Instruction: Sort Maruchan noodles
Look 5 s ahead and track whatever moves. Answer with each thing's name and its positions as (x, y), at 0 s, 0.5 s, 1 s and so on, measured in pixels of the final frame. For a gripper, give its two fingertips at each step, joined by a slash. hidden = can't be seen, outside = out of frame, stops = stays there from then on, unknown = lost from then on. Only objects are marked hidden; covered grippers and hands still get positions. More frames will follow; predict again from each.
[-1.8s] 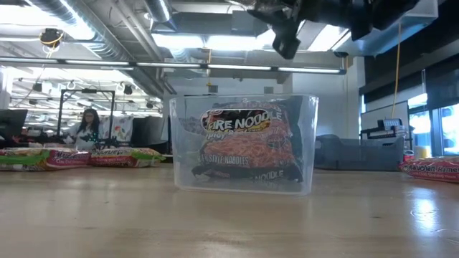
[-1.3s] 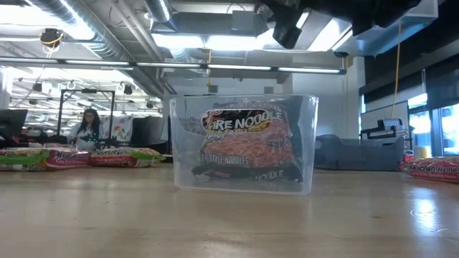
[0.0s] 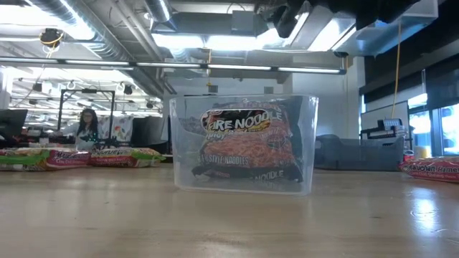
black Fire Noodle packet: hidden (260, 6) (262, 6) (261, 9) (256, 14) (251, 19) (244, 32) (247, 54) (247, 91) (247, 112) (245, 128)
robot's left gripper: outside outside outside outside outside outside (235, 32)/(230, 21) (241, 53)/(237, 46) (241, 82)/(238, 77) (236, 101)/(233, 97) (241, 97)/(240, 88)

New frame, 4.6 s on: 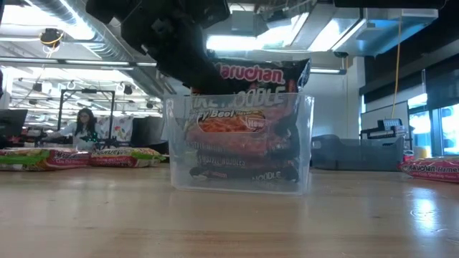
clear plastic bin: (240, 143) (240, 143) (240, 143) (240, 143) (240, 143) (240, 143) (240, 143) (249, 144) (259, 145) (263, 145) (263, 145)
black Fire Noodle packet: (247, 115) (245, 131) (245, 131) (245, 131) (245, 131) (245, 131) (245, 131) (251, 132) (257, 133) stops
black Fire Noodle packet: hidden hidden hidden hidden hidden hidden hidden hidden (237, 192) (207, 195) (223, 197)
robot's left gripper: (236, 102)/(232, 98) (240, 98)/(240, 89) (214, 49)/(207, 27) (134, 2)/outside outside outside outside outside (135, 191)/(73, 198) (167, 143)/(111, 116) (96, 142)/outside
robot's right gripper: outside outside outside outside/(317, 0) (314, 10)/(304, 19) (315, 11)/(305, 21) (319, 7)/(306, 21) (320, 6)/(306, 21) (329, 2)/(310, 21) outside (400, 30)/(375, 125)

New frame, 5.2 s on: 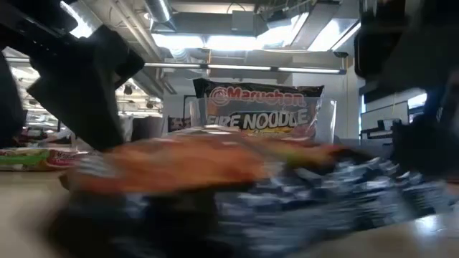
clear plastic bin: (263, 145) (263, 145) (263, 145) (263, 145) (263, 145) (263, 145) (265, 145) (276, 144) (283, 144) (290, 145) (296, 145)
black Fire Noodle packet: (260, 133) (260, 133) (260, 133) (260, 133) (260, 133) (260, 133) (261, 134) (271, 136) (277, 137) (283, 137) (289, 138)
black Fire Noodle packet: (247, 197) (311, 197) hidden hidden hidden (276, 40) (291, 67) (295, 95) (298, 105) (301, 112) (304, 118)
robot's left gripper: (110, 150)/outside (189, 155)/(152, 142) (210, 173)/(193, 172) (142, 156)/(33, 141) (57, 62)/outside (68, 76)/outside (72, 75)/outside (84, 73)/outside (86, 74)/outside (90, 64)/outside (163, 135)/(154, 137)
robot's right gripper: (369, 78)/(369, 177) (353, 94)/(367, 203) (269, 84)/(300, 209) (336, 95)/(330, 138) outside (276, 46)/(273, 52) (290, 69)/(284, 76) (300, 99)/(292, 106) (312, 117)/(302, 125) (323, 9)/(298, 52) (328, 81)/(338, 83)

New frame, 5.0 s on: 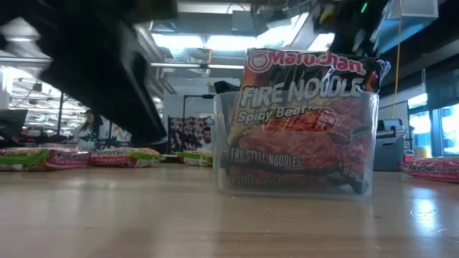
clear plastic bin: (296, 145) (296, 145) (296, 145) (296, 145) (296, 145) (296, 145) (296, 145) (296, 145) (296, 145) (296, 145) (272, 144)
black Fire Noodle packet: (289, 138) (289, 138) (289, 138) (289, 138) (289, 138) (289, 138) (289, 138) (289, 138) (289, 138) (289, 138) (271, 139)
black Fire Noodle packet: (304, 118) (304, 118) (304, 118) (304, 118) (304, 118) (304, 118) (304, 118) (304, 118) (304, 118) (304, 118) (279, 121)
pink and green ramen packet: (435, 170) (435, 170) (435, 170) (435, 170) (435, 170) (435, 170) (435, 170) (433, 170) (439, 176) (448, 188) (383, 199)
gray plastic bin: (356, 153) (353, 153) (350, 153) (352, 153) (370, 153) stops
robot's left gripper: (163, 135)/(154, 137) (199, 152)/(201, 156) (202, 157)/(204, 159) (201, 155)/(197, 160) (202, 155)/(197, 160) (205, 154)/(201, 160) (208, 149)/(202, 154) (210, 136)/(197, 136) (209, 135)/(197, 132) (173, 128)/(145, 117) (178, 92)/(149, 61)
robot's right gripper: (328, 81)/(338, 83) (311, 122)/(322, 124) (317, 145)/(324, 146) (356, 141)/(356, 141) (374, 138)/(374, 137) (381, 102)/(380, 102) (456, 126)/(454, 126) outside outside outside (403, 152)/(401, 153)

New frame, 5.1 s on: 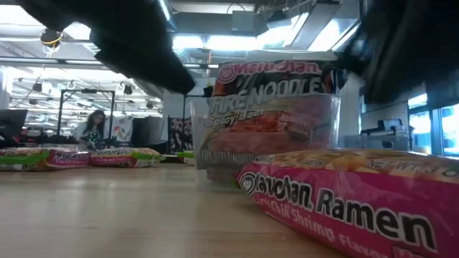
pink and green ramen packet: (366, 201) (366, 201) (366, 201) (369, 201) (372, 200) (378, 185) (381, 151) (372, 97) (365, 97) (359, 97) (356, 108)
robot's left gripper: (187, 86)/(160, 50) (237, 128)/(235, 98) (243, 146)/(246, 123) (266, 202)/(281, 200) (272, 195)/(294, 190) (269, 198)/(288, 193) (281, 182)/(305, 163) (94, 166)/outside outside (116, 53)/(66, 19) (154, 64)/(124, 44)
robot's right gripper: (392, 102)/(390, 103) outside outside (456, 104)/(455, 190) (423, 136)/(434, 227) outside/(337, 136) (331, 83)/(340, 153) outside/(426, 26) outside/(328, 7) (339, 83)/(341, 81) (353, 109)/(353, 107)

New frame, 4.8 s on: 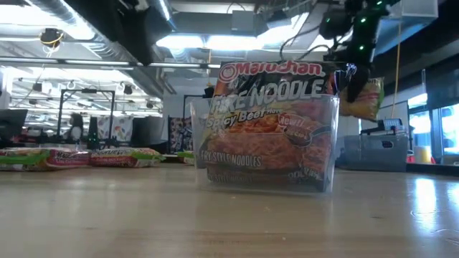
pink and green ramen packet: (356, 98) (355, 119) (351, 130) hidden hidden hidden hidden hidden hidden hidden hidden
pink and green ramen packet: (42, 159) (42, 159) (42, 159) (42, 159) (42, 159) (42, 159) (42, 159) (42, 159) (43, 159) (44, 163) (47, 168)
gray plastic bin: (370, 153) (369, 153) (361, 153) (355, 153) (347, 153) stops
robot's left gripper: (145, 63)/(113, 40) (152, 62)/(122, 42) (157, 58)/(128, 37) (160, 56)/(131, 33) (163, 55)/(135, 32) (162, 55)/(134, 31) (159, 68)/(141, 53) (71, 112)/(77, 119) (44, 143)/(50, 150) (52, 152)/(36, 157) (41, 165)/outside
robot's right gripper: (350, 98)/(351, 96) (357, 122)/(356, 120) (347, 133)/(346, 132) (330, 141)/(328, 139) (324, 147)/(322, 143) (329, 135)/(327, 130) (333, 98)/(335, 97) (316, 88)/(316, 92) (330, 93)/(325, 99) (345, 75)/(335, 87) outside/(393, 28)

